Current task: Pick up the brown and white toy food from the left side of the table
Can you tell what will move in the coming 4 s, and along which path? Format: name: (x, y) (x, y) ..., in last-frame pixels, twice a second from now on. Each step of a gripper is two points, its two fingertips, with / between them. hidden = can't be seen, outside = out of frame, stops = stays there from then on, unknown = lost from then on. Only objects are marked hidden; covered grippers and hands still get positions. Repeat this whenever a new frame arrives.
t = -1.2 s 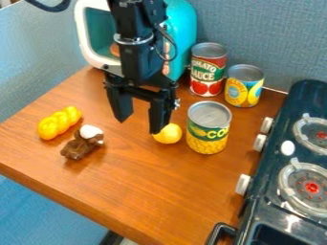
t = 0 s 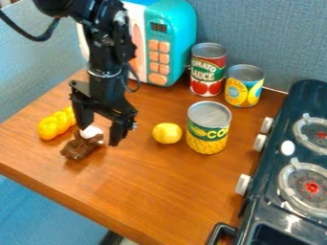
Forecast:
brown and white plush toy: (83, 142) (83, 142) (82, 142) (84, 141) (90, 141) (116, 133) (169, 184) (176, 202) (168, 192)
black robot gripper: (84, 128)/(114, 145) (67, 131)/(97, 147) (60, 139)/(90, 152) (67, 145)/(96, 156) (75, 151)/(94, 158) (101, 145)/(112, 150) (150, 194)/(162, 201) (157, 214)/(167, 220) (147, 204)/(171, 213)

